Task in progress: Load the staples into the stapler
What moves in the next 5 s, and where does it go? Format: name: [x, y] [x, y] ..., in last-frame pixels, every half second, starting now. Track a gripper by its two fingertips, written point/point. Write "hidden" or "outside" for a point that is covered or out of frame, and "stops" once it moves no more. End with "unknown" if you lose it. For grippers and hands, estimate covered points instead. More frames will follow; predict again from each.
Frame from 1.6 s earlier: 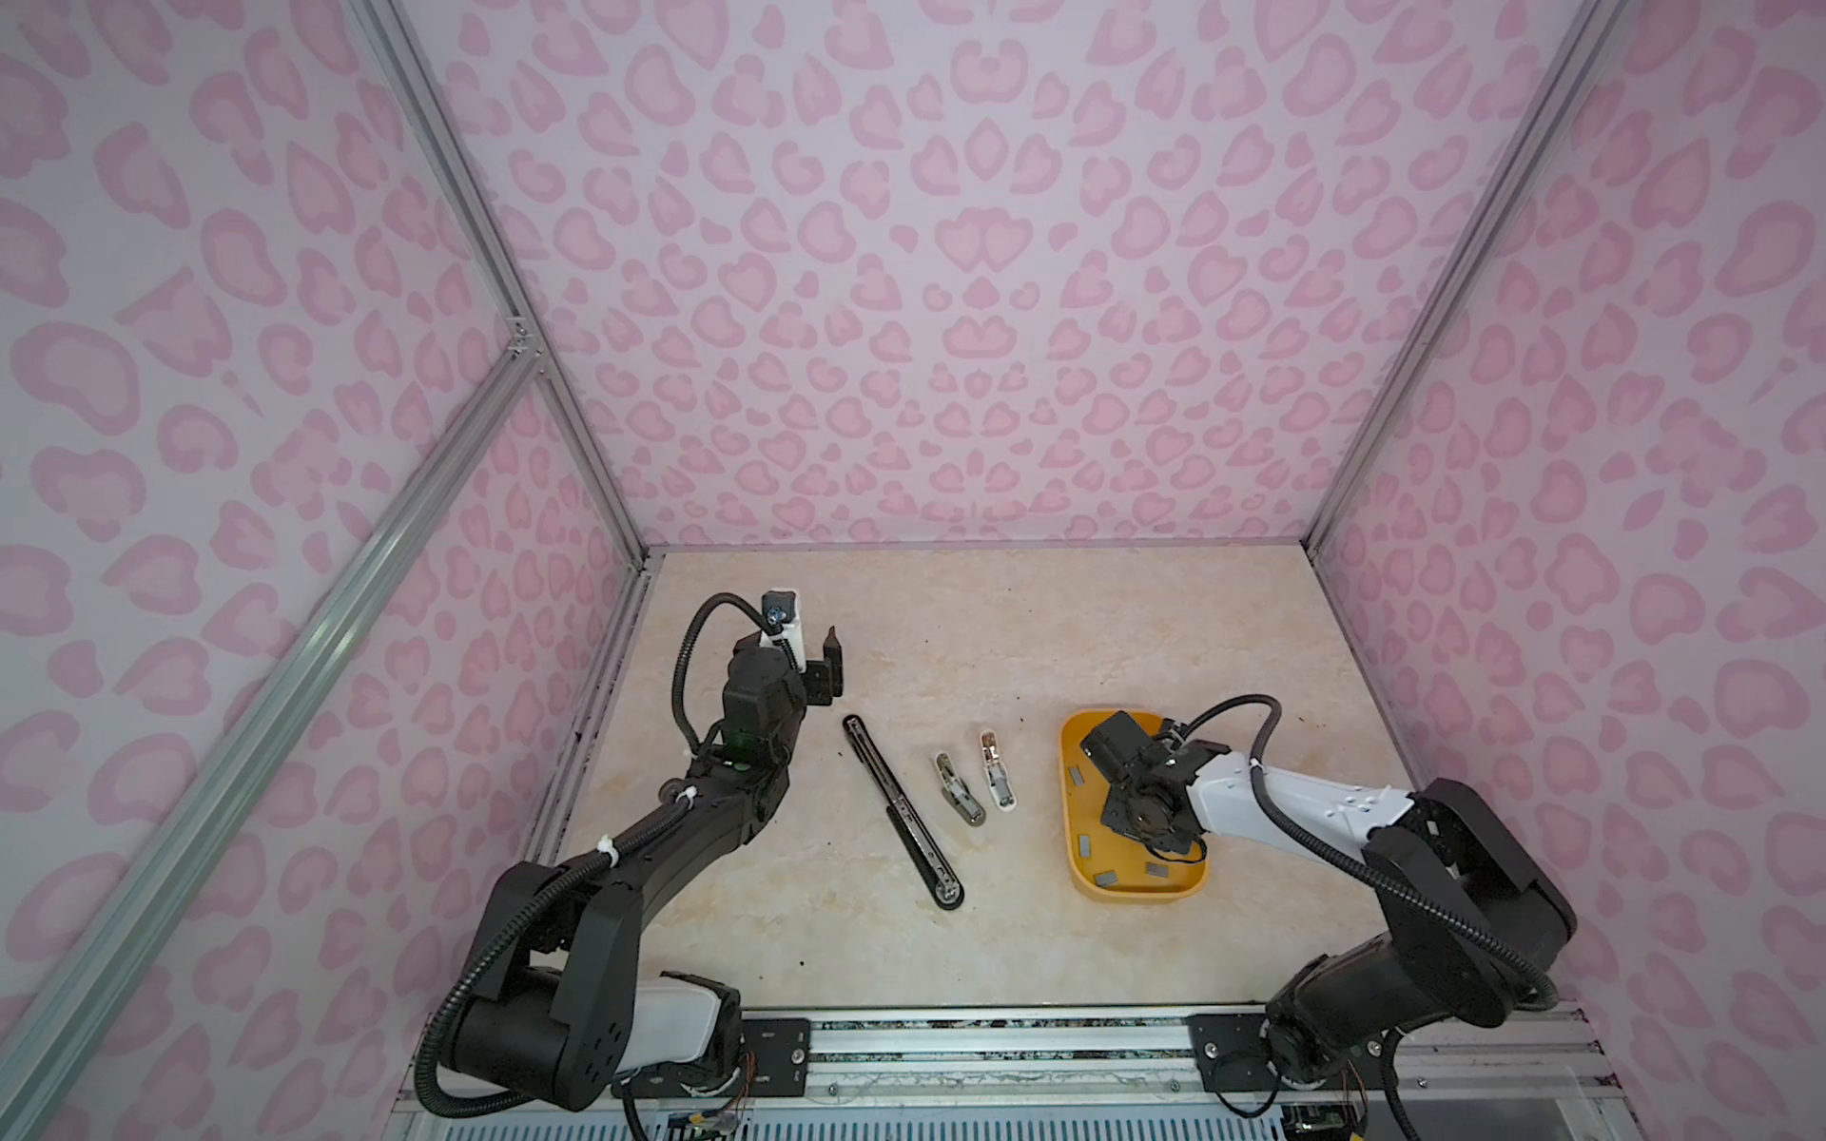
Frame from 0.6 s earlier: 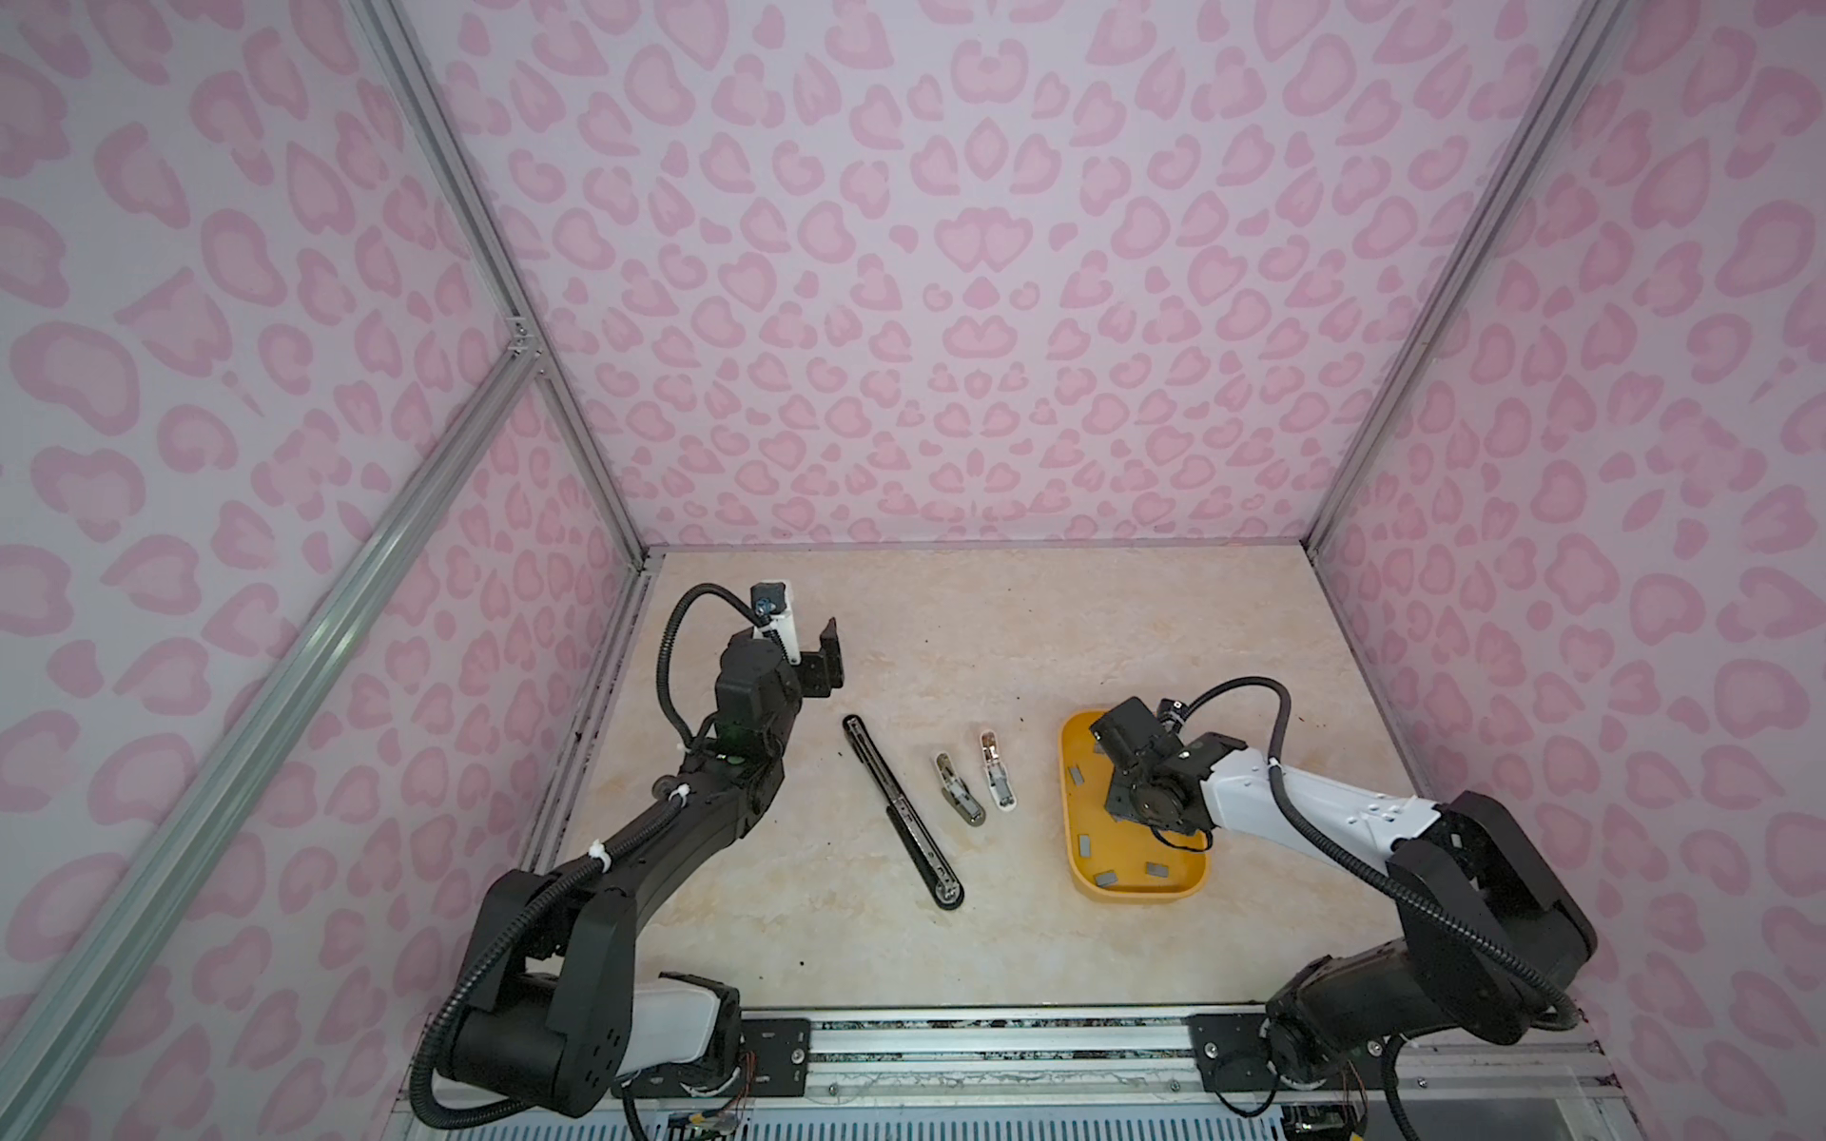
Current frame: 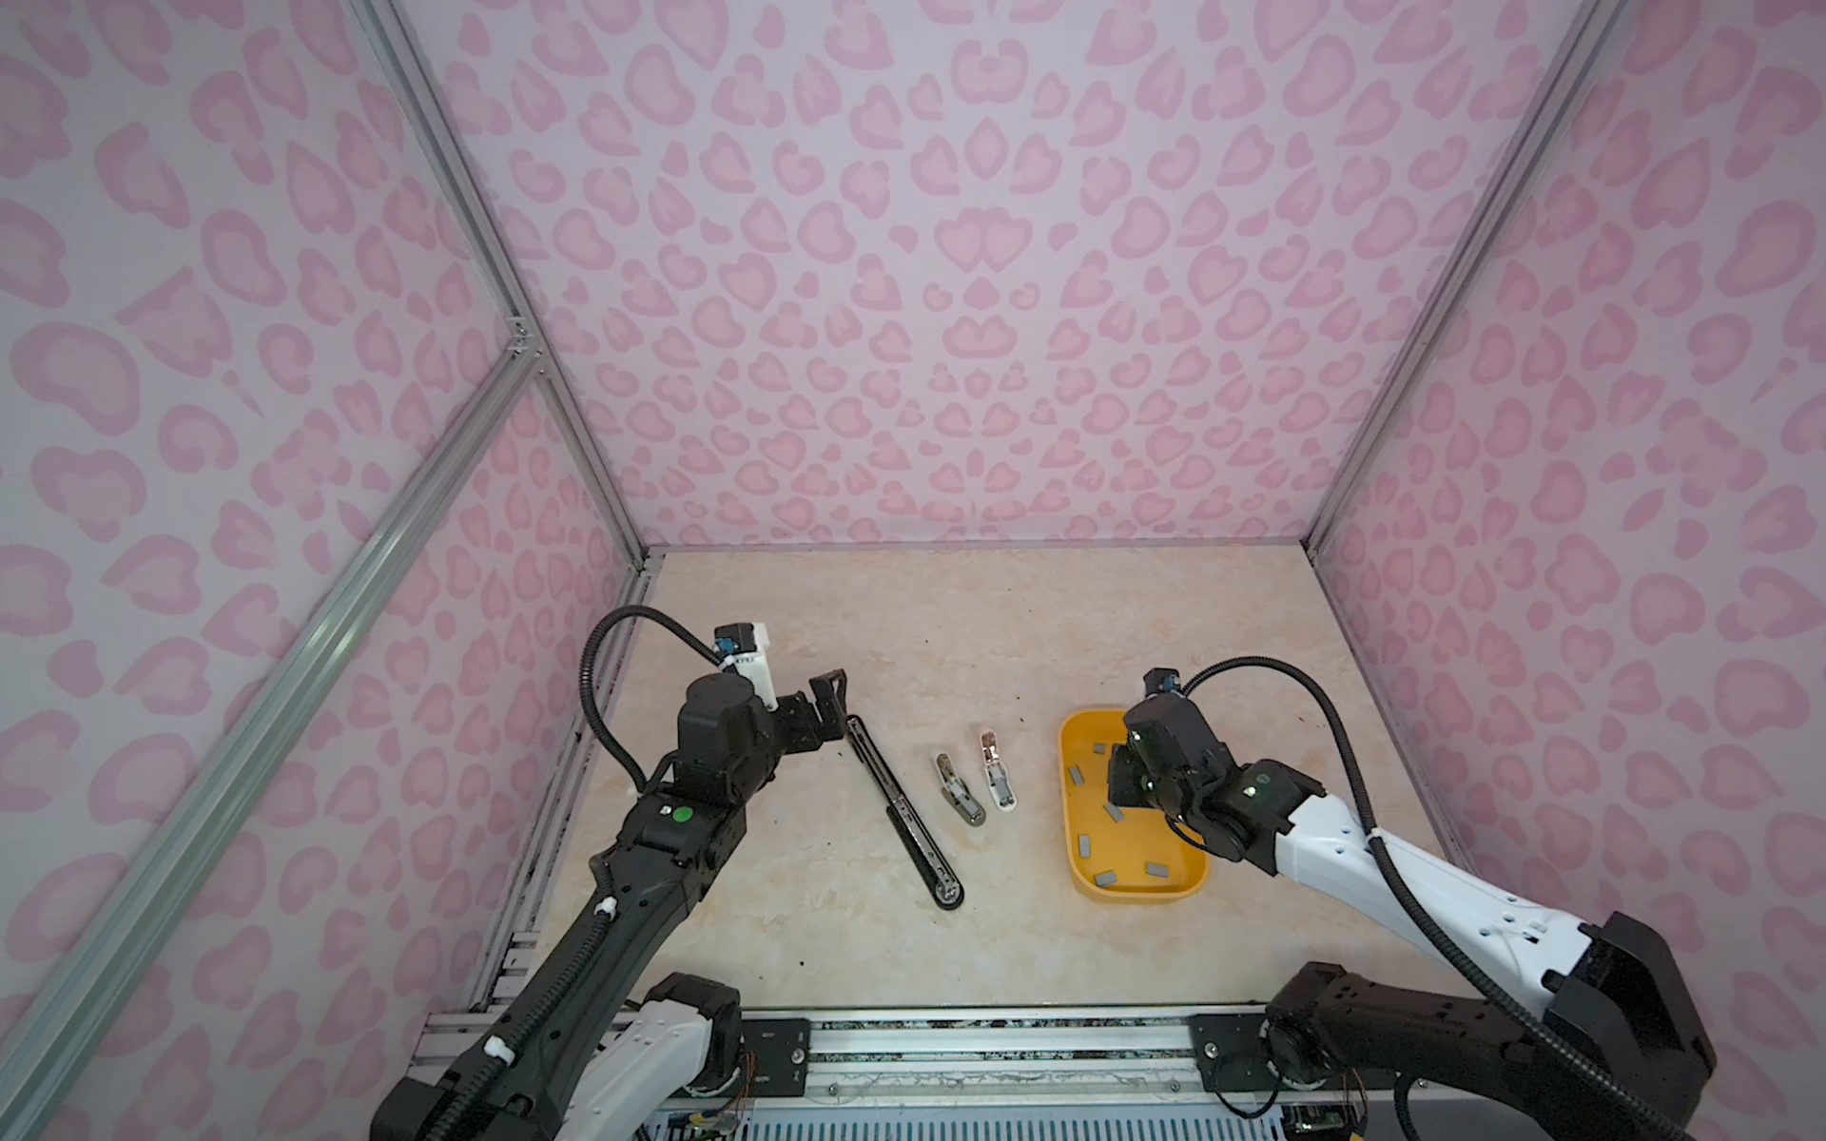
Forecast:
robot's left gripper: [776, 688]/[846, 678] [742, 785]/[811, 775] [742, 810]/[808, 793] [754, 818]/[821, 802] stops
robot's right gripper: [1118, 759]/[1124, 759] [1075, 775]/[1081, 773] [955, 826]/[960, 822] [920, 851]/[925, 847] [921, 842]/[925, 838] [925, 844]/[929, 840] [922, 845]/[926, 842] [920, 847]/[924, 843] [919, 849]/[924, 846] [929, 855]/[933, 852] [935, 866]/[941, 861]

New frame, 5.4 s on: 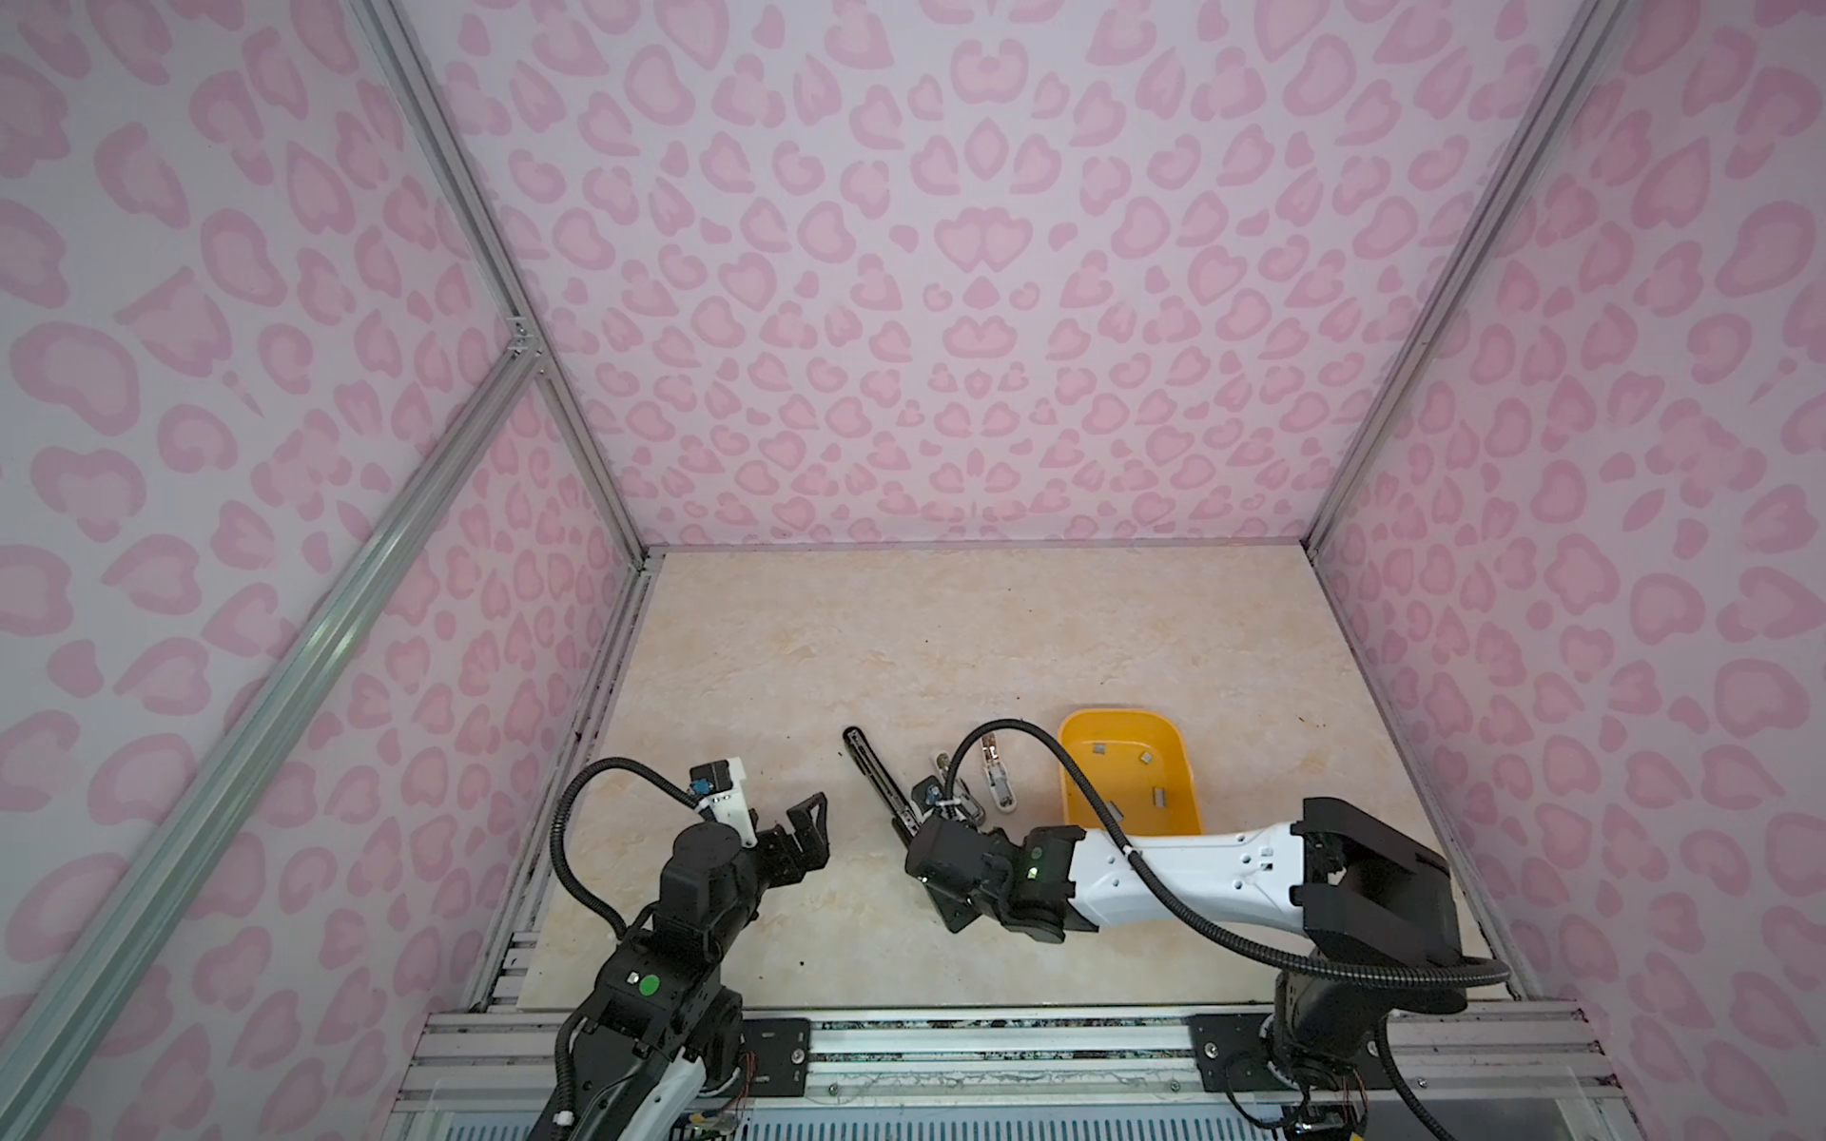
large black stapler: [904, 822] [904, 822] [907, 825] [916, 839] [914, 842] [907, 844] [900, 847] [896, 846] [893, 849] [891, 872] [891, 892]
robot's left gripper: [756, 812]/[822, 798] [757, 812]/[823, 798] [757, 811]/[823, 797] [757, 810]/[823, 797] [746, 813]/[805, 785] [763, 812]/[822, 788] [774, 808]/[834, 789] [778, 824]/[831, 792] [799, 840]/[848, 800] [818, 832]/[865, 792] [820, 826]/[862, 784]
robot's right gripper: [939, 873]/[955, 861] [923, 852]/[939, 841] [939, 860]/[954, 850] [953, 878]/[967, 867] [958, 914]/[1003, 872] [949, 913]/[975, 885] [946, 891]/[951, 885] [934, 890]/[941, 884] [918, 890]/[926, 885] [913, 906]/[920, 901] [917, 933]/[923, 927]

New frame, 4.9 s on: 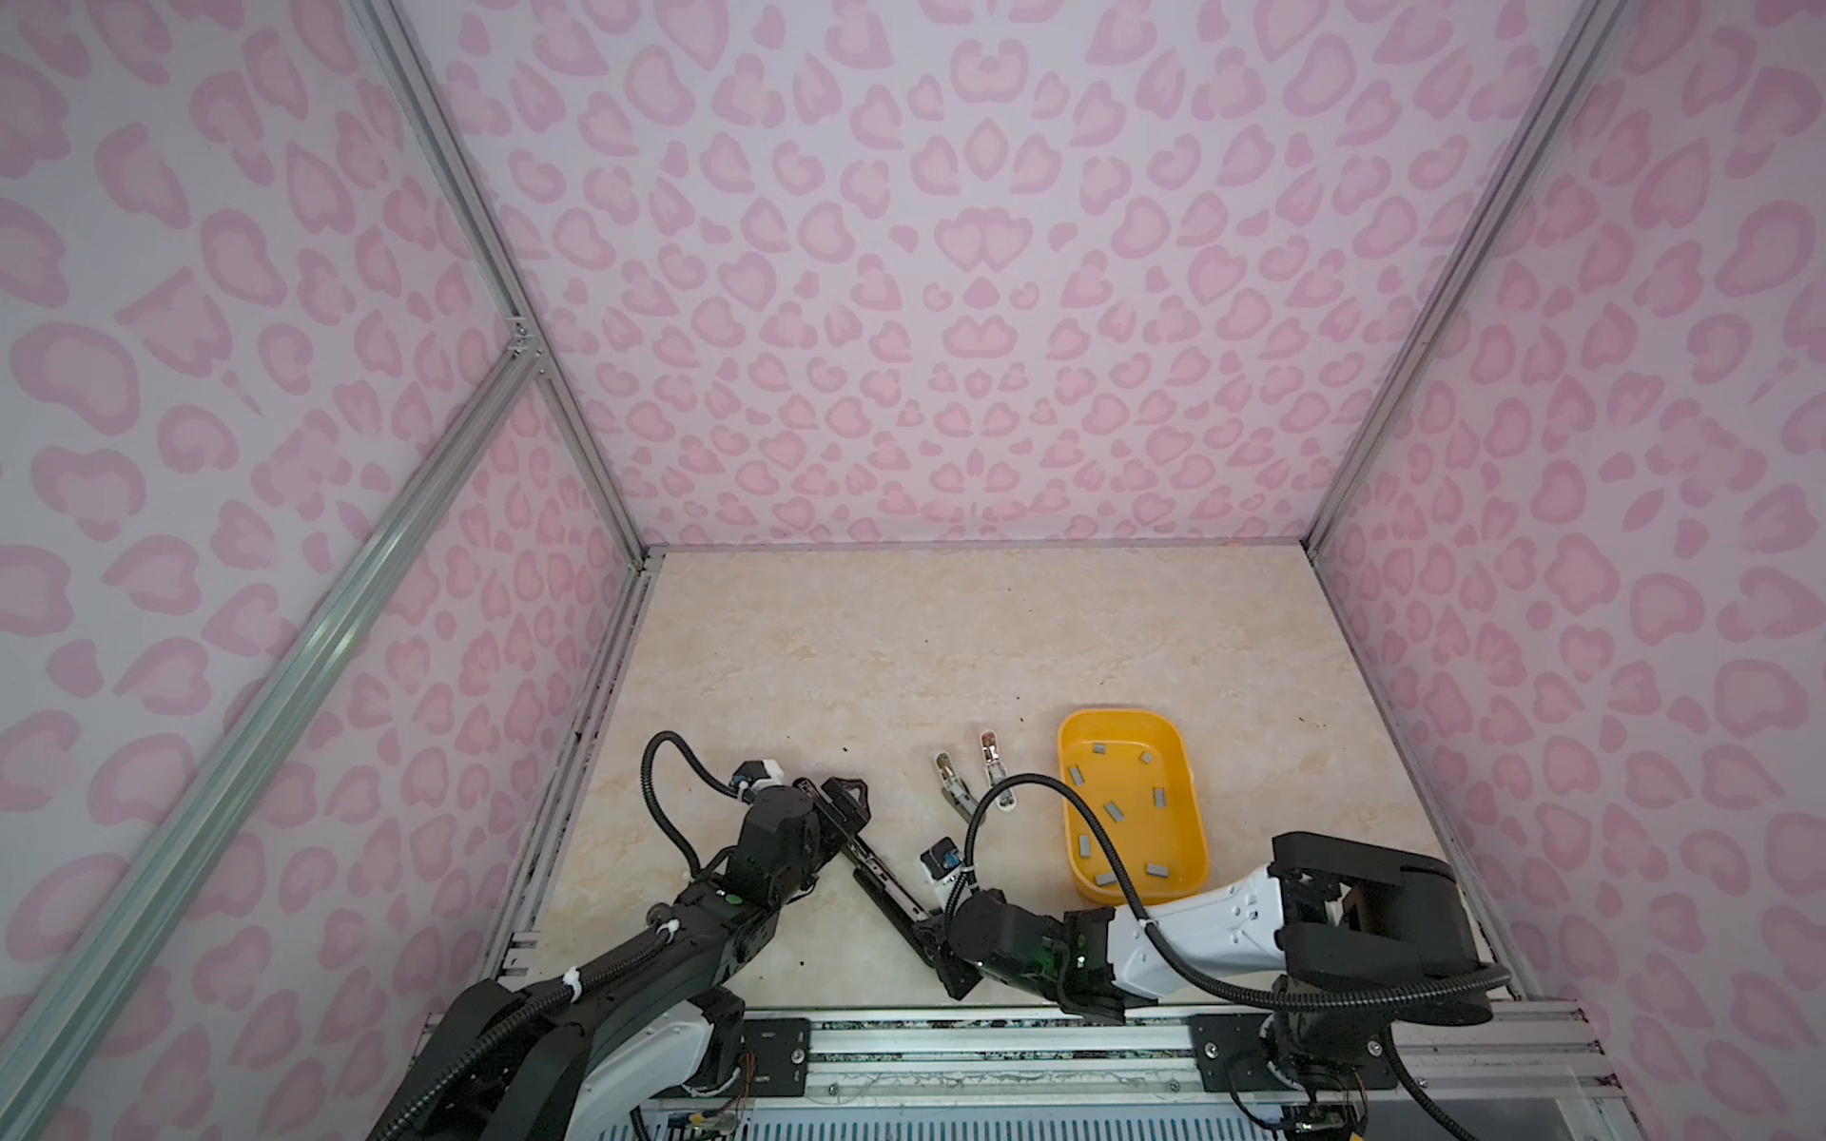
large black stapler: [890, 890] [896, 899] [902, 907] [916, 901] [936, 907] [948, 905] [952, 909] [962, 916] [964, 918] [957, 912] [947, 899]
robot's left gripper: [821, 827]/[864, 786] [816, 786]/[853, 755] [840, 767]/[873, 760] [872, 779]/[905, 787] [883, 800]/[915, 813] [875, 795]/[908, 808] [890, 797]/[923, 812] [933, 826]/[966, 854] [950, 852]/[999, 909] [919, 837]/[977, 893] [845, 834]/[912, 861]
robot's right gripper: [915, 929]/[922, 923] [909, 953]/[915, 946] [924, 940]/[930, 932] [927, 909]/[933, 902] [944, 913]/[953, 901] [970, 919]/[980, 906] [959, 916]/[965, 908] [960, 915]/[966, 907] [964, 915]/[969, 908] [962, 923]/[979, 900] [949, 898]/[968, 873]

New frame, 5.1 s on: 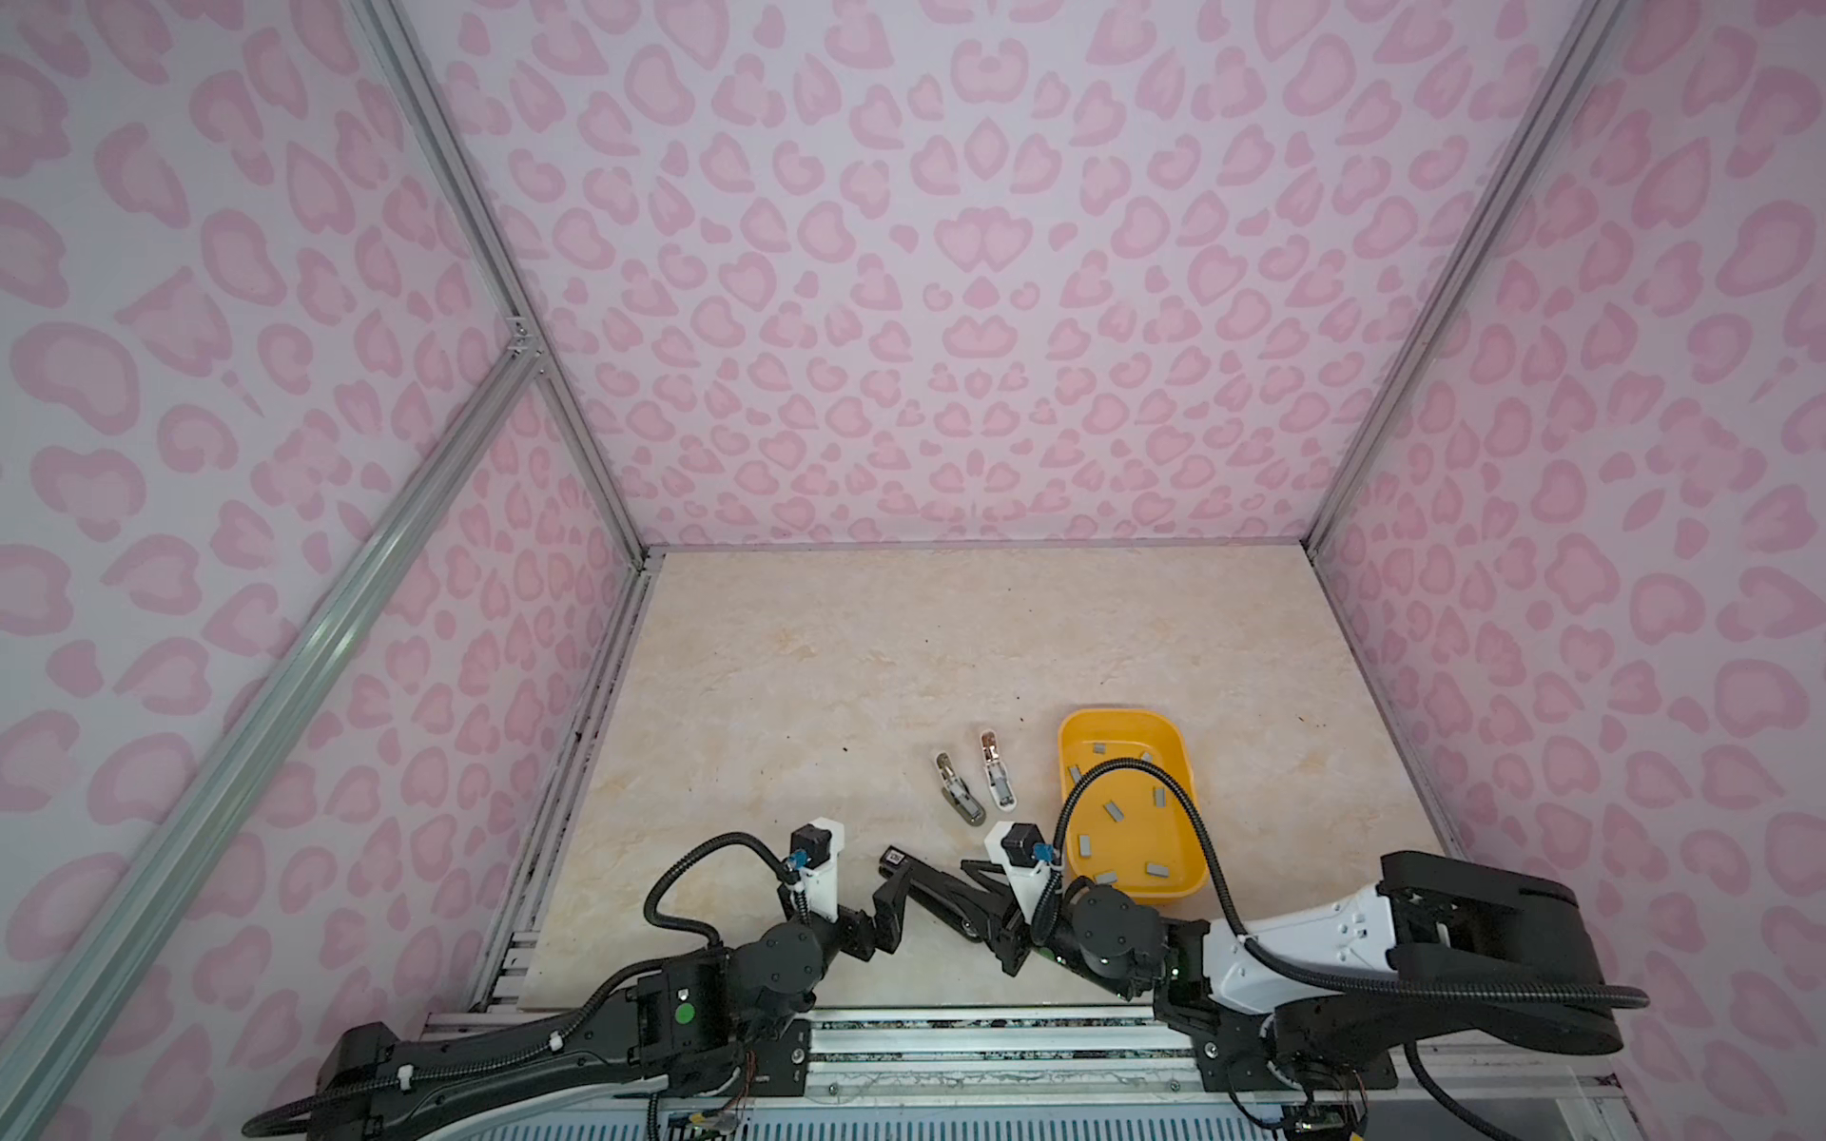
large black stapler: [944, 896] [946, 902] [949, 906] [948, 907] [939, 903] [924, 892] [896, 861] [878, 841] stops
robot's left gripper: [844, 840]/[911, 865] [861, 841]/[933, 864] [883, 843]/[955, 865] [874, 845]/[946, 865] [847, 815]/[921, 822] [764, 781]/[833, 762] [751, 795]/[817, 769] [737, 801]/[802, 772] [773, 773]/[837, 758] [858, 721]/[925, 721] [863, 716]/[931, 719]
robot's right gripper: [946, 887]/[961, 868] [955, 895]/[965, 884] [960, 899]/[968, 890] [954, 905]/[961, 897] [936, 893]/[959, 872] [934, 921]/[963, 893] [899, 872]/[915, 862] [858, 859]/[889, 843] [929, 846]/[964, 825] [967, 848]/[1002, 828] [969, 838]/[1002, 820]

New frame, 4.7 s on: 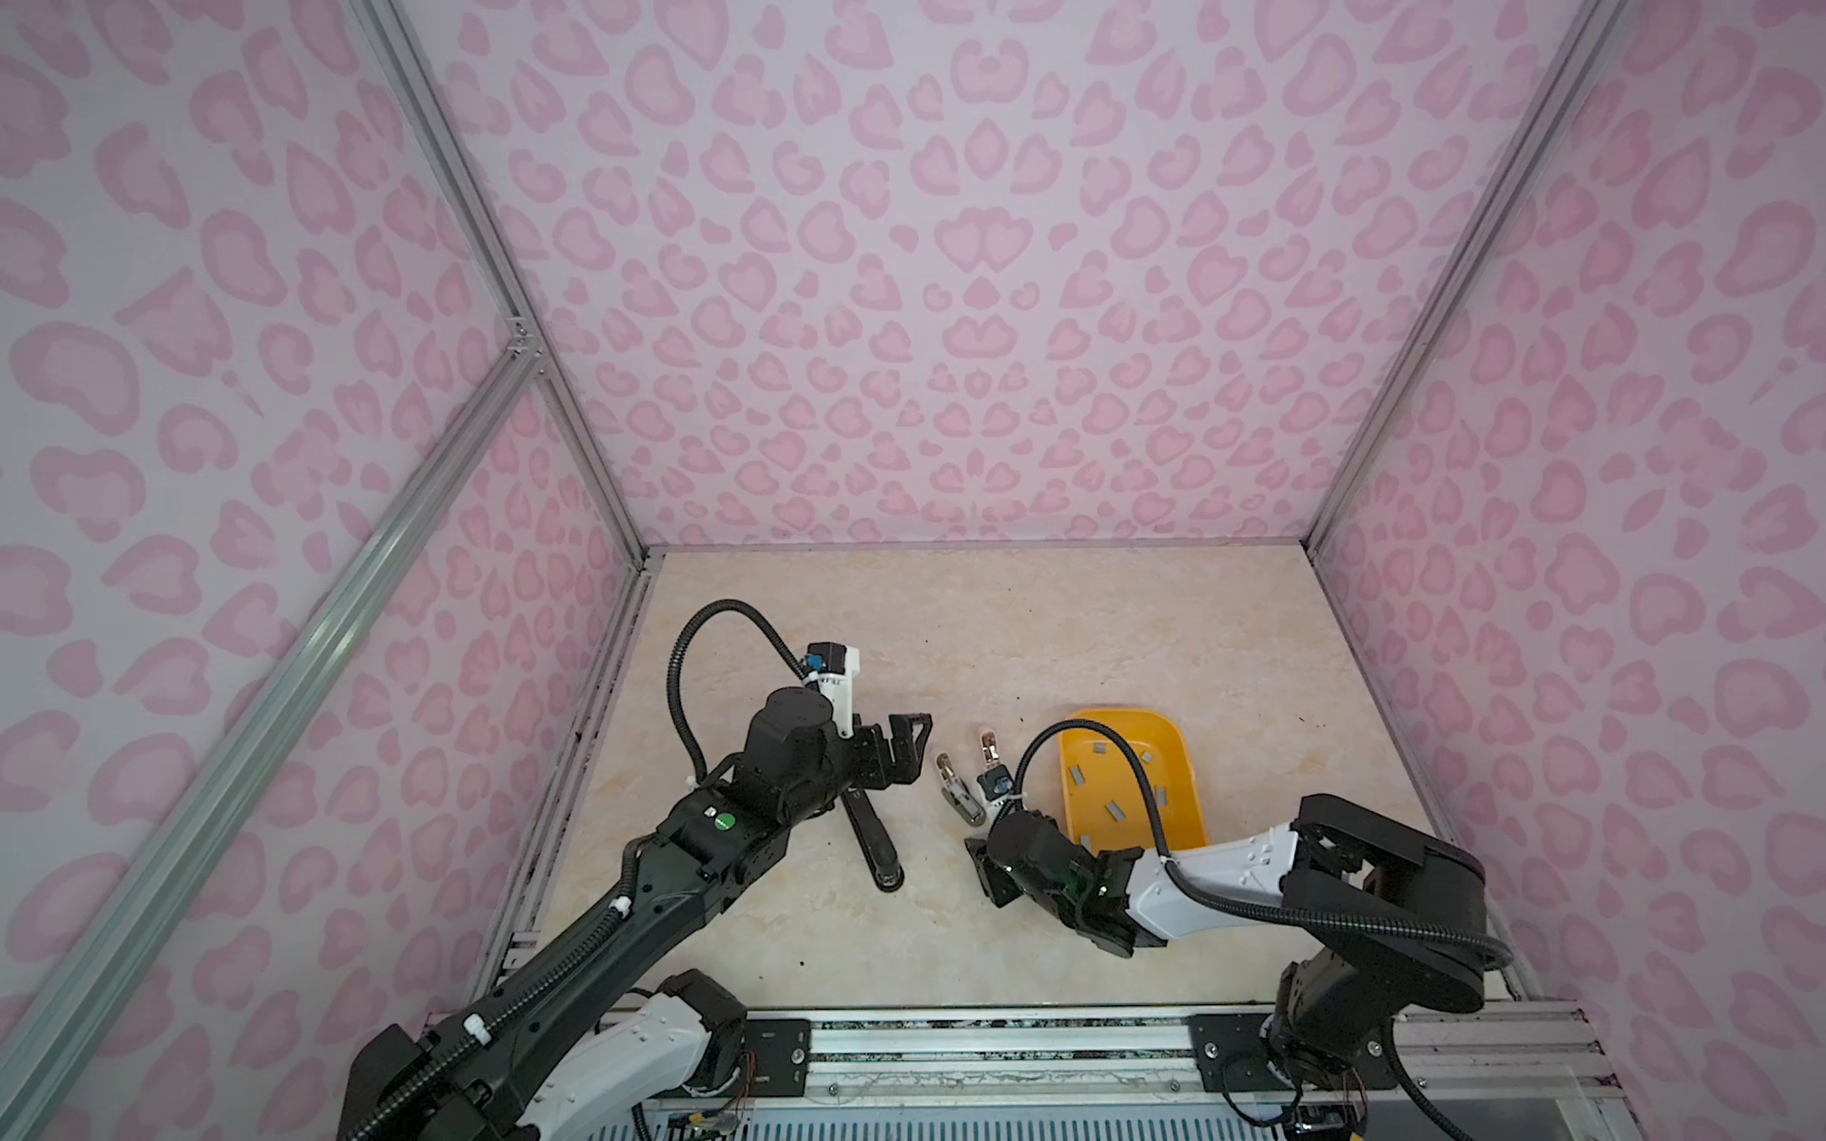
robot's left gripper: [861, 718]/[929, 720] [863, 716]/[931, 718] [871, 725]/[938, 725] [870, 731]/[921, 725] [890, 743]/[921, 735] [901, 752]/[922, 746] [916, 754]/[933, 752] [922, 759]/[955, 764] [939, 756]/[959, 762] [953, 784]/[961, 787] [944, 782]/[952, 785]
robot's right gripper: [967, 844]/[1001, 824] [961, 833]/[994, 814] [955, 824]/[978, 809] [941, 825]/[955, 816] [932, 822]/[946, 813] [930, 820]/[944, 811] [929, 816]/[944, 807] [934, 815]/[948, 807] [934, 814]/[948, 806] [935, 814]/[949, 807] [943, 827]/[969, 812]

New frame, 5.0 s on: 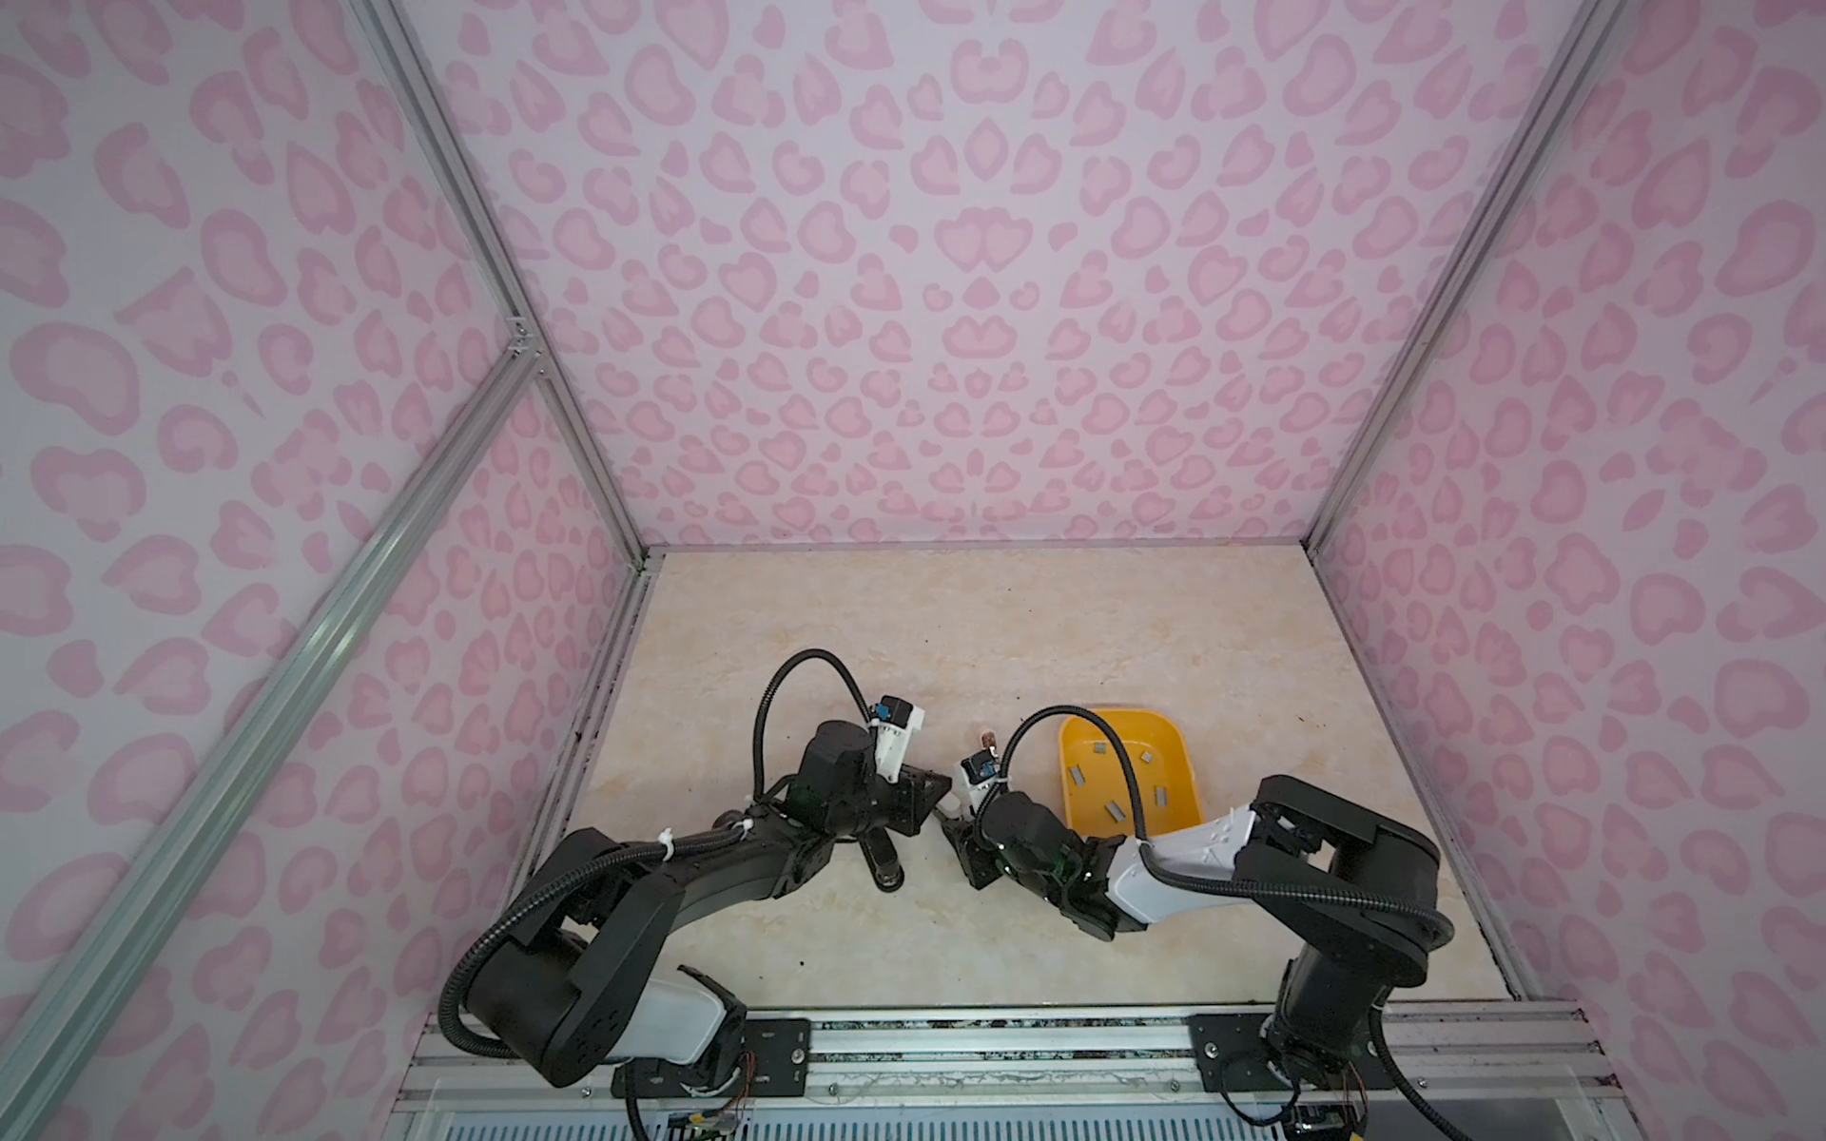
small beige stapler: [950, 810] [948, 811] [946, 812] [944, 813] [944, 812] [944, 811] [942, 808] [912, 816] stops
robot's left gripper: [944, 782]/[952, 785] [934, 779]/[943, 782] [934, 783]/[943, 786] [936, 784]/[945, 787] [936, 786]/[945, 789] [929, 775]/[947, 780] [852, 744]/[894, 748] [787, 760]/[842, 754] stops
robot's right gripper: [943, 827]/[969, 812] [948, 810]/[957, 804] [947, 804]/[954, 801] [948, 804]/[954, 802] [951, 805]/[956, 804] [943, 804]/[963, 797] [938, 835]/[980, 816] [902, 836]/[923, 826] [906, 835]/[940, 819] [979, 808]/[1022, 795] [988, 816]/[1028, 804]

